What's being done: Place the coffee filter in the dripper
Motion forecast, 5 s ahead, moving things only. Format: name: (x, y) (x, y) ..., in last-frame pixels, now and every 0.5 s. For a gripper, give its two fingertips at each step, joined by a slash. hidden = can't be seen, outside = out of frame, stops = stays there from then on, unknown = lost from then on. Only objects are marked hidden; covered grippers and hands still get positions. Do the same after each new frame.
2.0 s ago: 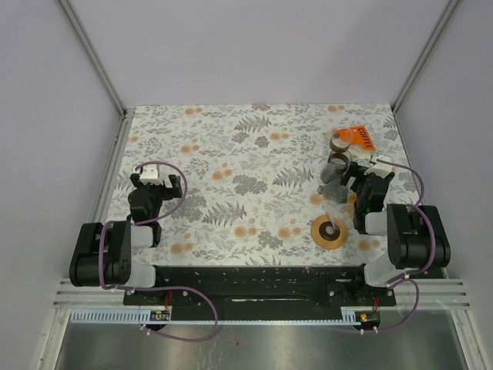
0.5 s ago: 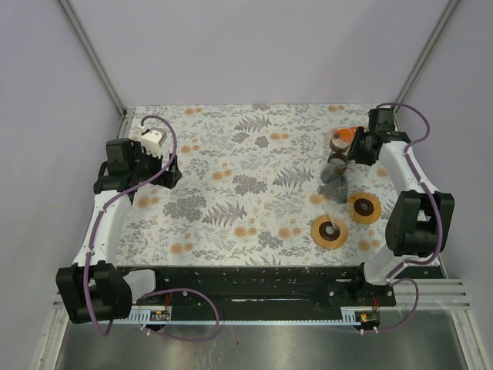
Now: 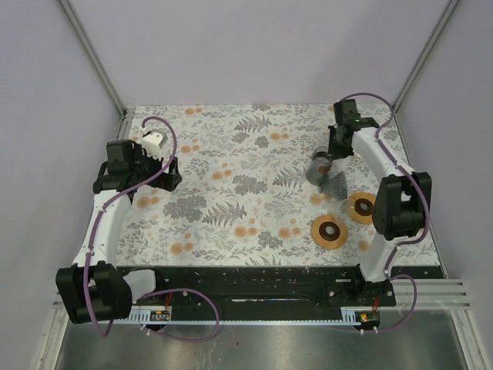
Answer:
grey glass carafe: (319, 167) (263, 176) (245, 182) stops
wooden dripper ring: (329, 231) (329, 231) (329, 231) (329, 231) (329, 231) (329, 231) (329, 231) (324, 230) (298, 213) (276, 199) (261, 203)
robot's left gripper: (158, 170)/(181, 178) (158, 175)/(180, 183) (156, 176)/(179, 184) (156, 177)/(178, 184) (156, 177)/(179, 184) (157, 179)/(179, 186) (156, 179)/(178, 186) (156, 179)/(177, 186) (169, 170)/(186, 181) (223, 166)/(227, 196) (249, 171)/(245, 203)
robot's right gripper: (333, 157)/(333, 157) (265, 165)/(265, 165) (247, 175)/(255, 169) (287, 144)/(309, 138) (313, 181)/(326, 183) (308, 225)/(328, 229) (309, 227)/(330, 231) (311, 230)/(320, 231) (282, 214)/(293, 215) (266, 200)/(272, 197) (255, 209)/(258, 205)

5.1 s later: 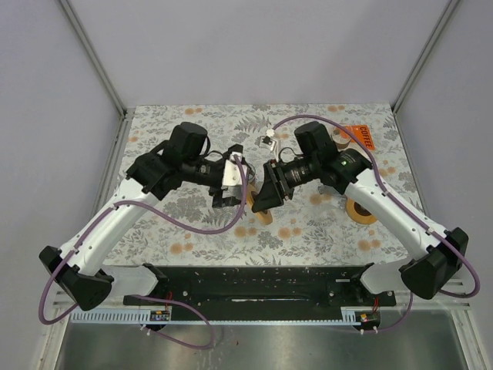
wooden dripper ring: (259, 204) (258, 210) (257, 210) (254, 199) (242, 176) (242, 167) (242, 169) (243, 172) (247, 167) (245, 170) (243, 173)
robot's left gripper: (251, 171)/(247, 202) (242, 203)/(242, 205) (242, 207)/(241, 210) (239, 200)/(239, 203) (227, 183)/(229, 185) (228, 176)/(230, 176) (230, 174)/(231, 174) (196, 156)/(210, 156) (185, 155)/(202, 157) stops
robot's right gripper: (252, 209)/(255, 205) (252, 211)/(254, 207) (251, 206)/(256, 200) (252, 189)/(268, 175) (263, 156)/(287, 143) (248, 159)/(269, 146) (246, 162)/(257, 155) (248, 170)/(259, 163) (252, 162)/(262, 158) (250, 171)/(260, 167) (247, 172)/(259, 167)

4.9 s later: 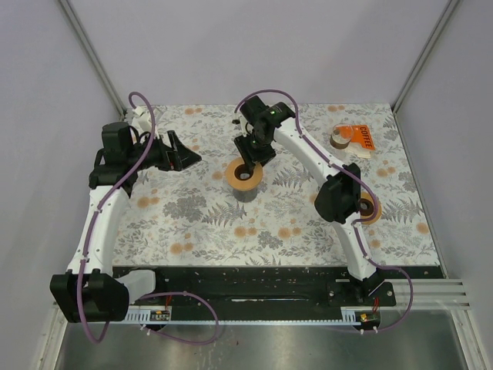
grey ribbed glass dripper cone: (334, 185) (334, 185) (334, 185) (334, 185) (328, 187) (309, 179) (276, 163) (243, 148) (239, 152) stops
robot's left gripper: (185, 155)/(200, 156) (185, 156)/(200, 157) (182, 155)/(198, 159) (182, 156)/(198, 161) (182, 156)/(198, 161) (182, 157)/(198, 161) (185, 156)/(200, 158) (207, 124)/(225, 133) (219, 144)/(231, 150) (228, 150)/(229, 150) (230, 149)/(230, 149)
robot's right gripper: (248, 172)/(259, 167) (248, 165)/(270, 155) (328, 153)/(354, 157) (328, 171)/(341, 176) (325, 179)/(325, 179) (305, 175)/(305, 175) (285, 145)/(285, 145) (246, 166)/(246, 166) (238, 169)/(238, 169) (234, 176)/(236, 159) (250, 132)/(272, 120)

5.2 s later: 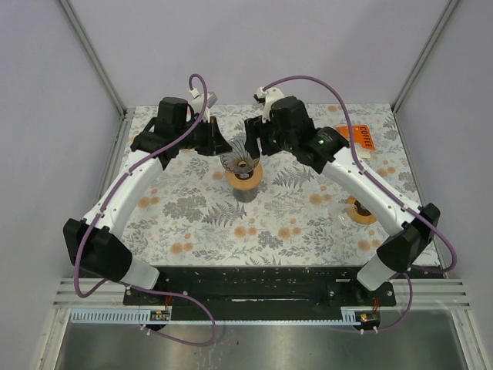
robot's left gripper: (231, 148)/(231, 148) (231, 149)/(231, 149) (230, 156)/(231, 156) (230, 163)/(231, 163) (230, 160)/(230, 160) (232, 158)/(232, 158) (231, 157)/(232, 157) (229, 157)/(232, 157) (226, 159)/(235, 159) (225, 156)/(236, 157) (215, 143)/(229, 145)
robot's right gripper: (246, 146)/(264, 139) (254, 150)/(254, 150) (253, 156)/(253, 156) (252, 162)/(252, 162) (251, 160)/(251, 160) (251, 159)/(251, 159) (251, 158)/(251, 158) (250, 159)/(253, 159) (251, 166)/(260, 165) (251, 163)/(264, 162) (261, 150)/(276, 146)

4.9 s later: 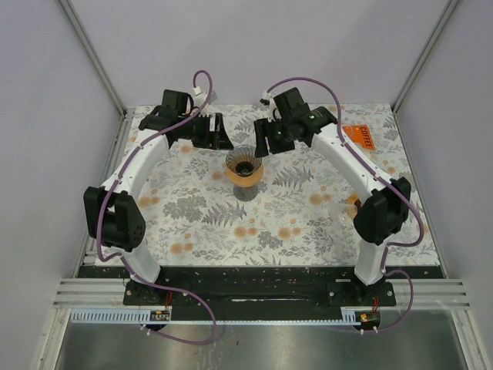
robot's left gripper: (219, 146)/(232, 147) (193, 139)/(208, 143) (177, 155)/(193, 157) (171, 153)/(186, 153) (167, 153)/(182, 152) (166, 154)/(181, 152) stops
robot's right gripper: (257, 155)/(272, 152) (350, 113)/(365, 119) (367, 123)/(376, 135) (368, 130)/(369, 146) (368, 126)/(368, 141) (364, 130)/(363, 145) (354, 132)/(354, 147) (354, 132)/(354, 145) (357, 130)/(356, 141) (360, 128)/(359, 136) (358, 135)/(358, 138)

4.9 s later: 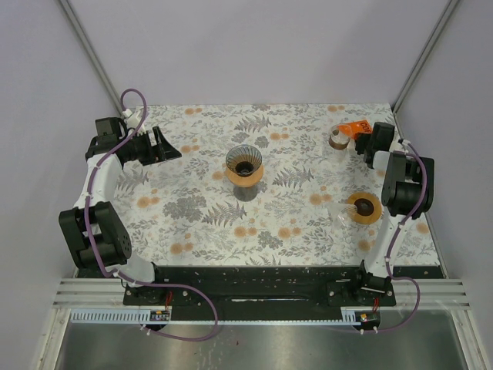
orange coffee filter pack: (357, 135) (358, 136) (370, 115) (345, 89) (306, 105) (296, 139) (296, 153) (293, 156) stops
robot's right gripper: (358, 135)/(358, 138) (360, 133)/(360, 133) (373, 110)/(373, 110) (351, 79)/(351, 79) (294, 106)/(294, 106) (291, 136)/(291, 136) (290, 146)/(290, 146) (284, 148)/(289, 147) (284, 143)/(288, 143) (288, 147)/(289, 146) (287, 154)/(288, 154)

